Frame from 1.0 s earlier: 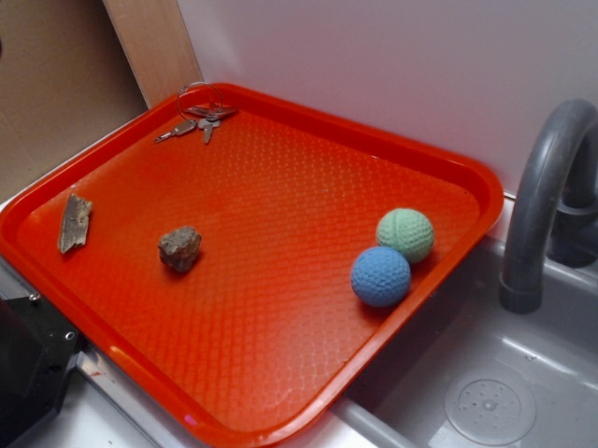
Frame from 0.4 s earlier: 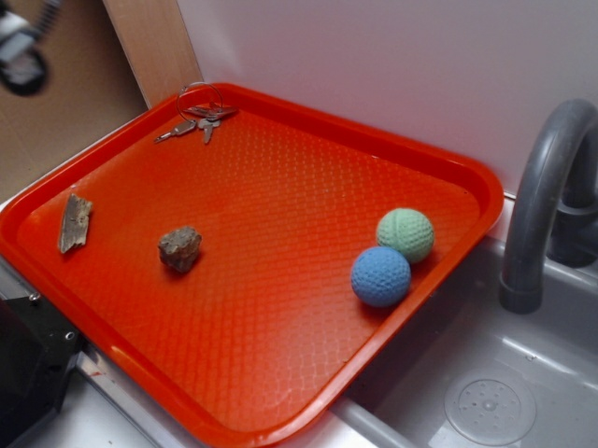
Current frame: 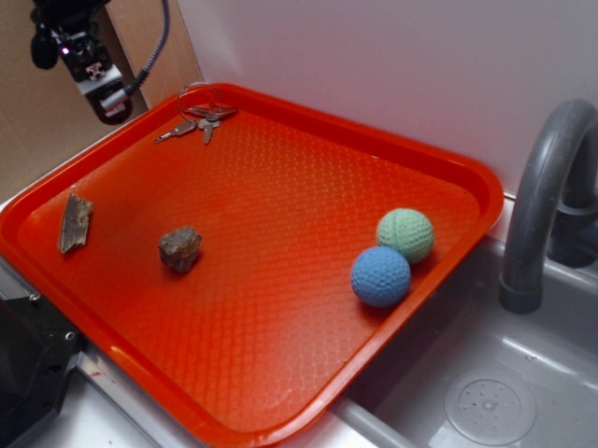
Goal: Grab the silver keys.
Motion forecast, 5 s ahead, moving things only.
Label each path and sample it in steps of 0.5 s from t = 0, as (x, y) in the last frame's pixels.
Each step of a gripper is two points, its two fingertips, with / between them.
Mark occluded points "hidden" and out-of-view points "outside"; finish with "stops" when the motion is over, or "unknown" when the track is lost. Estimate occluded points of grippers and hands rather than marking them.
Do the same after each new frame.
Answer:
silver keys on ring: (199, 119) (199, 119) (199, 119) (199, 119) (199, 119) (200, 119) (204, 119) (204, 119) (204, 119) (202, 119) (171, 104)
robot's right gripper: (84, 68)/(114, 104) (122, 62)/(131, 99) (161, 64)/(168, 97) (178, 98)/(187, 119) (160, 105)/(165, 115) (174, 109)/(178, 117) (161, 78)/(165, 86) (165, 54)/(173, 67) (200, 74)/(213, 104) (202, 98)/(216, 129) (208, 113)/(215, 128)

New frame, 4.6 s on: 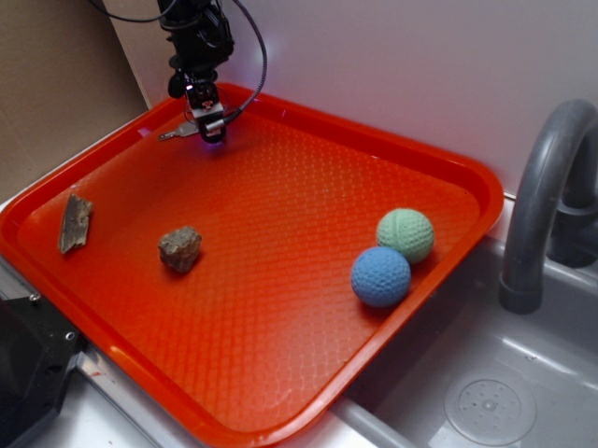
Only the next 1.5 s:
silver keys on ring: (202, 119) (163, 101) (125, 82) (86, 63)
robot's right gripper: (204, 103)/(216, 130) (208, 114)/(214, 127) (191, 107)/(194, 116) (98, 51)/(106, 54)

